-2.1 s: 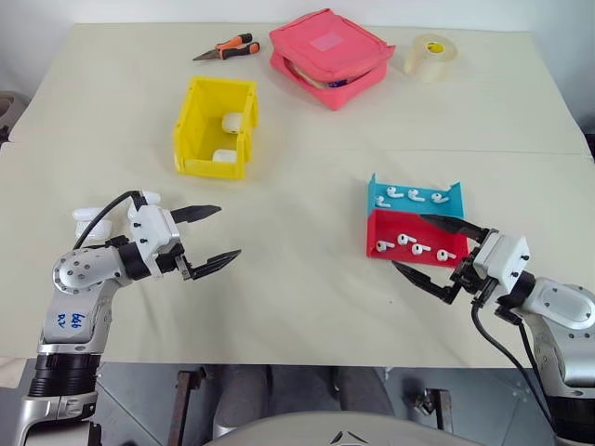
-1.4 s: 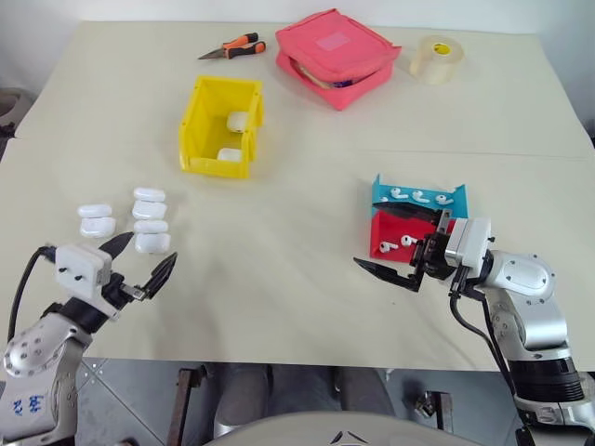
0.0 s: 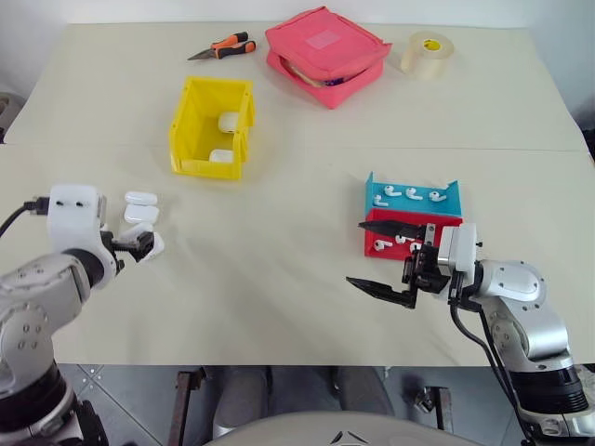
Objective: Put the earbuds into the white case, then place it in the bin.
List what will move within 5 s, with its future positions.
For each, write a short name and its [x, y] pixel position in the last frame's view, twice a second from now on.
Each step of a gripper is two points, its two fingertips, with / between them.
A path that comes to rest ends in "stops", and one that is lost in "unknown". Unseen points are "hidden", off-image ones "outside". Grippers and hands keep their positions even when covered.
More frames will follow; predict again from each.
white earbud case: [145, 242] [151, 238] [153, 236] [150, 242] [148, 248] [150, 250] [151, 250] [193, 231] [263, 199] [345, 212] [354, 243]
white earbud: [417, 248] hidden hidden hidden hidden hidden hidden hidden [430, 252] stops
white earbud: [413, 194] [420, 197] [421, 197] [420, 197] [421, 197] [426, 198] [425, 198] [425, 198] [427, 198] [423, 196] [429, 198]
left gripper: [110, 232]/[151, 238] [128, 241]/[170, 249] [138, 236]/[178, 244] [132, 241]/[172, 250] [125, 250]/[168, 260] [127, 254]/[173, 260] [132, 253]/[175, 255] [180, 230]/[214, 241] [259, 190]/[284, 219] [355, 193]/[361, 242] [366, 222]/[367, 273]
right gripper: [358, 224]/[345, 278] [354, 219]/[344, 273] [353, 217]/[342, 270] [352, 217]/[340, 269] [352, 219]/[339, 269] [353, 219]/[339, 270] [349, 219]/[337, 271] [359, 219]/[345, 271] [379, 217]/[362, 269] [470, 244]/[434, 288] [453, 244]/[431, 288]

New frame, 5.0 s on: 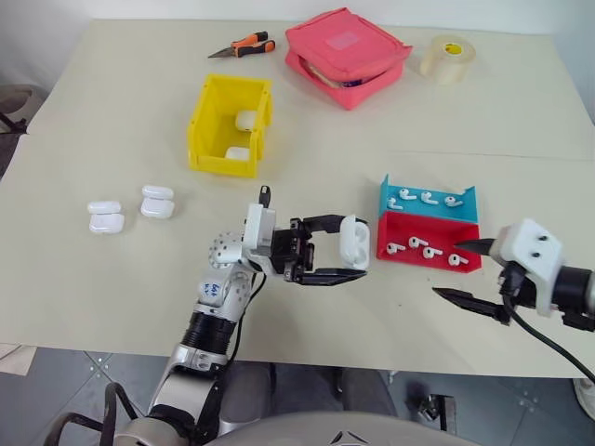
white earbud case: [354, 243] [353, 240] [354, 240] [354, 240] [352, 242] [351, 243] [351, 244] [351, 243] [351, 241] [352, 239] [352, 228]
white earbud: [431, 253] [435, 254] [434, 254] [434, 252] [433, 247] [433, 246] [433, 246] [432, 246] [432, 245] [427, 224] [411, 170]
left gripper: [366, 222]/[367, 273] [365, 220]/[366, 270] [366, 219]/[368, 270] [366, 221]/[368, 270] [363, 222]/[366, 272] [362, 223]/[364, 273] [363, 224]/[365, 274] [362, 223]/[365, 272] [362, 222]/[365, 271] [363, 219]/[366, 268] [364, 211]/[364, 258]
right gripper: [453, 244]/[431, 288] [452, 246]/[437, 283] [458, 247]/[448, 277] [458, 248]/[451, 272] [453, 247]/[447, 264] [444, 244]/[440, 266] [434, 239]/[430, 263] [431, 238]/[428, 258] [428, 237]/[426, 253] [423, 217]/[420, 230] [414, 158]/[401, 174]

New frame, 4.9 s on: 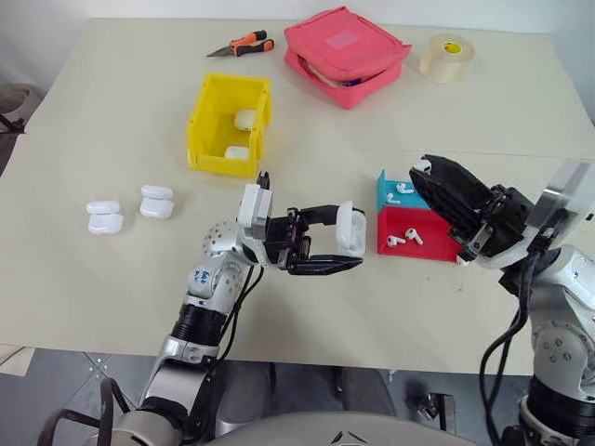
white earbud case: [351, 230] [356, 220] [358, 215] [356, 208] [351, 197] [351, 217] [351, 227] [356, 234] [362, 241] [342, 223] [347, 220]
white earbud: [421, 167] [373, 183] [370, 192] [371, 193] [369, 198] [367, 208] [366, 216] [368, 224] [369, 232] [347, 214] [352, 211]
left gripper: [363, 213]/[363, 260] [365, 203]/[368, 250] [367, 199]/[373, 245] [365, 193]/[372, 237] [361, 184]/[366, 226] [363, 201]/[364, 247] [363, 209]/[363, 256] [370, 216]/[368, 264] [376, 222]/[372, 271] [352, 205]/[355, 251] [357, 203]/[361, 248]
right gripper: [424, 155]/[410, 171] [376, 170]/[363, 186] [372, 180]/[359, 193] [375, 182]/[363, 196] [377, 190]/[366, 203] [374, 198]/[364, 214] [370, 206]/[363, 222] [375, 205]/[365, 232] [380, 203]/[366, 242] [464, 201]/[433, 248] [464, 179]/[443, 222]

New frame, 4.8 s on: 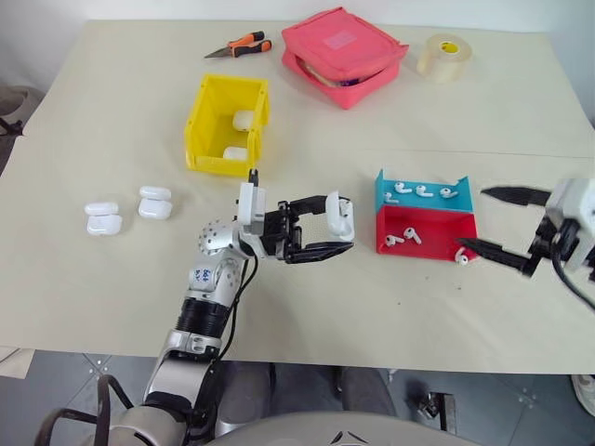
white earbud case: [340, 217] [357, 225] [356, 224] [354, 224] [353, 223] [352, 222] [355, 215] [354, 198] [356, 196] [356, 194] [354, 191]
white earbud: [345, 208] [363, 216] [361, 216] [360, 215] [359, 213] [358, 213] [360, 206] [359, 190] [360, 188] [360, 186] [358, 183]
white earbud: [423, 191] [423, 190] [421, 190] [418, 189] [416, 188] [417, 187] [424, 151] [402, 159] [378, 178] [369, 189] [367, 187]
left gripper: [350, 200]/[354, 244] [368, 208]/[371, 254] [366, 207]/[370, 253] [364, 206]/[369, 252] [363, 204]/[368, 251] [363, 203]/[367, 251] [365, 198]/[369, 244] [363, 183]/[369, 226] [363, 181]/[370, 224] [363, 180]/[371, 222] [361, 177]/[369, 218]
right gripper: [480, 191]/[455, 240] [442, 160]/[427, 196] [429, 170]/[420, 197] [416, 179]/[414, 198] [414, 181]/[413, 195] [416, 180]/[414, 193] [427, 146]/[417, 159] [407, 156]/[390, 167] [385, 177]/[369, 186] [377, 188]/[361, 196] [375, 187]/[359, 195]

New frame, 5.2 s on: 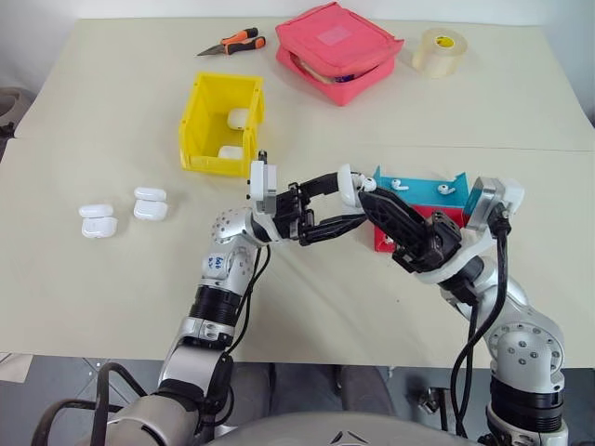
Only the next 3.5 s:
white earbud case: [352, 190] [348, 187] [346, 185] [345, 199] [346, 215] [346, 230] [350, 232] [287, 175]
left gripper: [360, 175]/[368, 216] [356, 172]/[365, 213] [353, 170]/[363, 211] [353, 184]/[359, 225] [355, 198]/[356, 240] [356, 213]/[353, 255] [359, 214]/[356, 254] [282, 161]/[303, 190]
right gripper: [374, 186]/[358, 192] [370, 182]/[354, 188] [367, 179]/[351, 184] [368, 192]/[357, 197] [371, 204]/[364, 210] [374, 217]/[372, 224] [375, 233]/[373, 238] [427, 206]/[399, 242]

